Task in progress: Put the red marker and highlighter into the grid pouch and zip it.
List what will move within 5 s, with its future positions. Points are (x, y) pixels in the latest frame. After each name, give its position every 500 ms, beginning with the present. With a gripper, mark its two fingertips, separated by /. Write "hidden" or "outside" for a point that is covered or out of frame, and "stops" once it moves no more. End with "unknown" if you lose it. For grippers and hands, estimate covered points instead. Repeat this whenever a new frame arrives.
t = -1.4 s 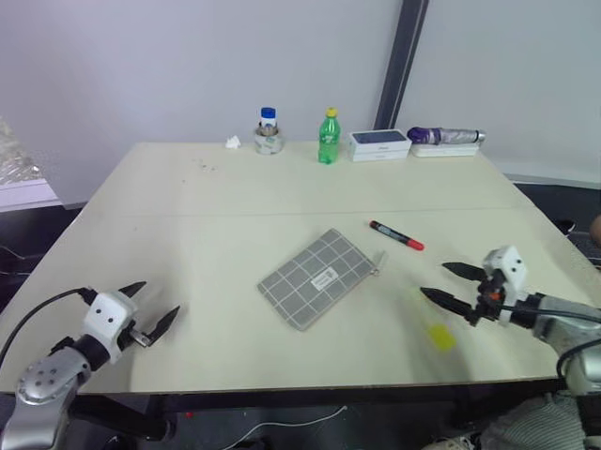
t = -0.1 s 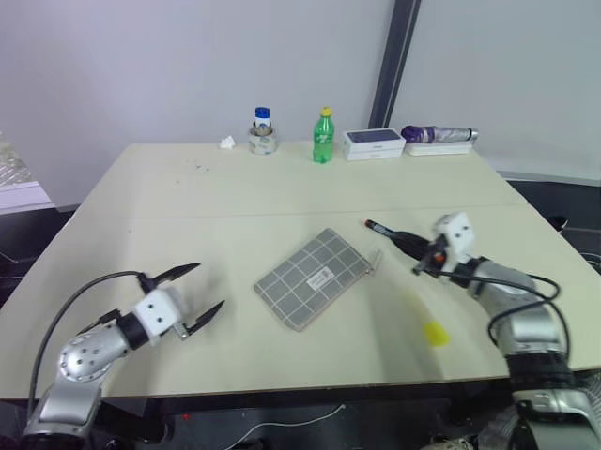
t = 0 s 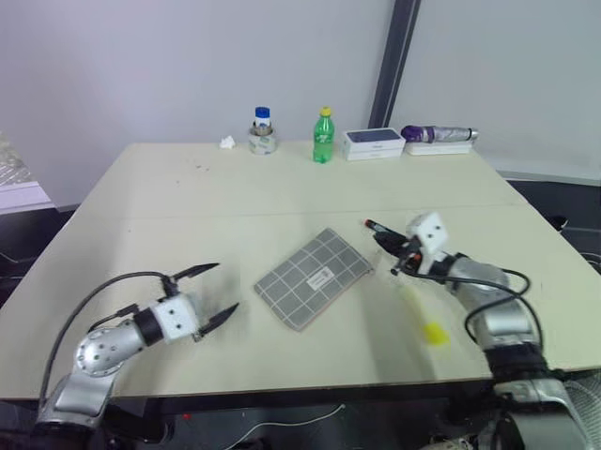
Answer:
gray grid pouch: (313, 278) (311, 279) (309, 279) (301, 275) (286, 268) (281, 263) (283, 260) (286, 257) (287, 255) (280, 253) (276, 251)
left gripper: (221, 263)/(239, 302) (251, 272)/(261, 309) (282, 281)/(283, 317) (293, 292)/(286, 312) (277, 287)/(272, 299) (273, 283)/(268, 293) (276, 279)/(272, 288) (279, 275)/(275, 283) (282, 270)/(277, 279) (273, 267)/(271, 276) (268, 263)/(266, 273)
right gripper: (372, 235)/(376, 231) (364, 241)/(367, 237) (355, 246)/(359, 243) (350, 254)/(357, 247) (343, 270)/(360, 249) (331, 282)/(348, 260) (314, 290)/(324, 276) (297, 298)/(301, 292) (289, 300)/(291, 295) (334, 277)/(354, 255) (374, 295)/(408, 275)

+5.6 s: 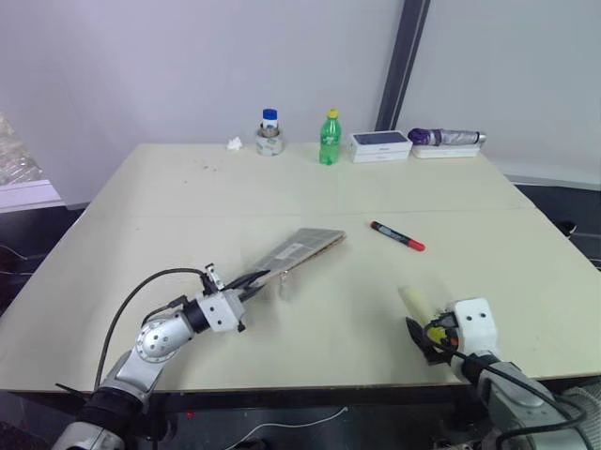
gray grid pouch: (293, 257) (295, 266) (297, 269) (300, 271) (299, 278) (297, 276) (294, 272) (298, 270) stops
red and black marker: (396, 235) (396, 235) (396, 235) (396, 235) (396, 235) (394, 235) (392, 234) (392, 234) (383, 247) (369, 269) (362, 275)
yellow highlighter: (424, 315) (399, 296) (360, 275) (345, 287) hidden hidden hidden hidden hidden hidden hidden
left gripper: (270, 270)/(269, 280) (274, 278)/(271, 289) (281, 284)/(277, 294) (286, 287)/(282, 297) (290, 287)/(285, 298) (283, 287)/(278, 298) (274, 284)/(270, 294) (280, 283)/(277, 293) (283, 283)/(279, 294) (285, 281)/(281, 291) (287, 280)/(284, 291)
right gripper: (406, 317)/(433, 311) (385, 296)/(402, 290) (346, 276)/(361, 266) (324, 289)/(333, 272) (302, 291)/(308, 281) (321, 284)/(332, 263) (345, 271)/(362, 236) (374, 249)/(389, 232) (379, 258)/(391, 246) (374, 283)/(382, 271) (372, 289)/(377, 278)

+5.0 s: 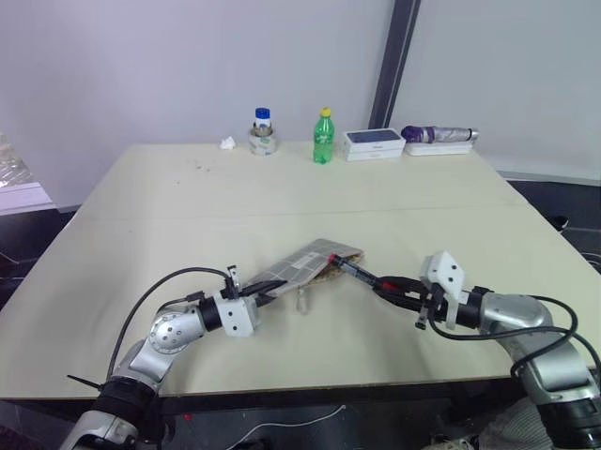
gray grid pouch: (302, 268) (302, 271) (306, 278) (310, 273) (322, 263) (335, 262) (321, 261) (312, 261) (312, 261) (308, 264) (299, 272)
red and black marker: (362, 275) (355, 289) (306, 285) hidden hidden hidden hidden hidden hidden hidden hidden
left gripper: (287, 280)/(284, 291) (288, 283)/(285, 294) (294, 292)/(288, 303) (291, 289)/(286, 299) (304, 279)/(300, 290) (317, 268)/(314, 278) (305, 272)/(301, 281) (298, 273)/(293, 282) (298, 273)/(294, 282) (290, 274)/(287, 287) (268, 275)/(270, 298)
right gripper: (372, 289)/(377, 278) (364, 297)/(368, 286) (312, 292)/(314, 281) (346, 287)/(349, 246) (332, 323)/(348, 292) (292, 287)/(308, 275) (324, 290)/(333, 281) (326, 300)/(336, 287) (305, 293)/(311, 285) (317, 289)/(321, 282) (355, 277)/(364, 266)

